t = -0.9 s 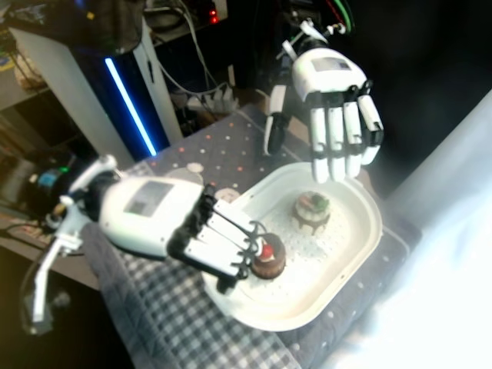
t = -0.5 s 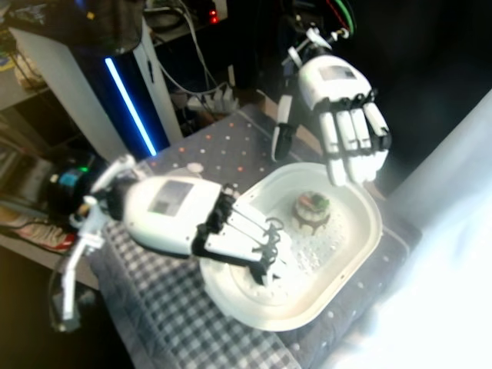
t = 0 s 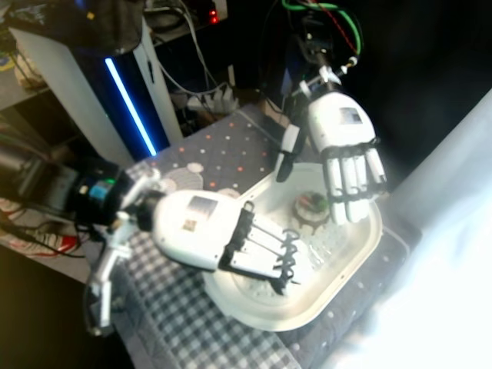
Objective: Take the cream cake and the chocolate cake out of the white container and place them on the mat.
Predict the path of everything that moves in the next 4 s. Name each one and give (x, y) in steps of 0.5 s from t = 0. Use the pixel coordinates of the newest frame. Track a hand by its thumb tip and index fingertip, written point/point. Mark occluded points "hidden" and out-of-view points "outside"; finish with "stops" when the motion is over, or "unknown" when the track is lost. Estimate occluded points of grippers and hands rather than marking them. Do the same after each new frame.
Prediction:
cream cake with fruit topping: (311, 211) (311, 211) (311, 211) (309, 210) (306, 205) (296, 185) (273, 154) (248, 145) (237, 150)
chocolate cake with red berry: hidden hidden hidden hidden hidden (237, 234) (214, 213) (183, 200) (171, 199)
left robot hand: (244, 227)/(303, 248) (251, 232)/(310, 249) (254, 236)/(307, 251) (254, 241)/(287, 247) (252, 236)/(283, 241) (234, 228)/(262, 229) (198, 204)/(226, 203) (168, 192)/(194, 194) (157, 189)/(183, 196)
right robot hand: (281, 181)/(340, 223) (286, 189)/(339, 234) (289, 196)/(335, 237) (295, 204)/(325, 229) (293, 199)/(322, 224) (285, 179)/(312, 201) (266, 147)/(287, 165) (242, 138)/(257, 157) (233, 142)/(245, 160)

